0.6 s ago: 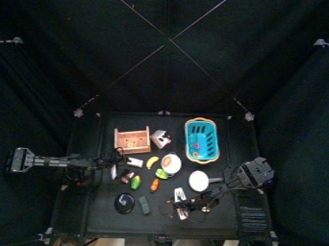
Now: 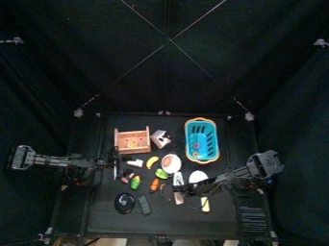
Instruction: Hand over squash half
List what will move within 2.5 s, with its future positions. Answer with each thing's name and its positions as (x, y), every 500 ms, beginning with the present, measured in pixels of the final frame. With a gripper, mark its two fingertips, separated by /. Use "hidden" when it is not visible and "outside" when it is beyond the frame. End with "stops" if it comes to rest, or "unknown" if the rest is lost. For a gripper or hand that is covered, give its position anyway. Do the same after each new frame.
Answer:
dark green squash half: (167, 191) (164, 174) stops
left gripper: (133, 172)/(135, 159) (142, 187)/(147, 172) (150, 184)/(152, 168) (153, 181)/(154, 167) (154, 180)/(155, 168) (155, 179)/(157, 169)
right gripper: (166, 186)/(167, 196) (163, 169)/(163, 179) stops

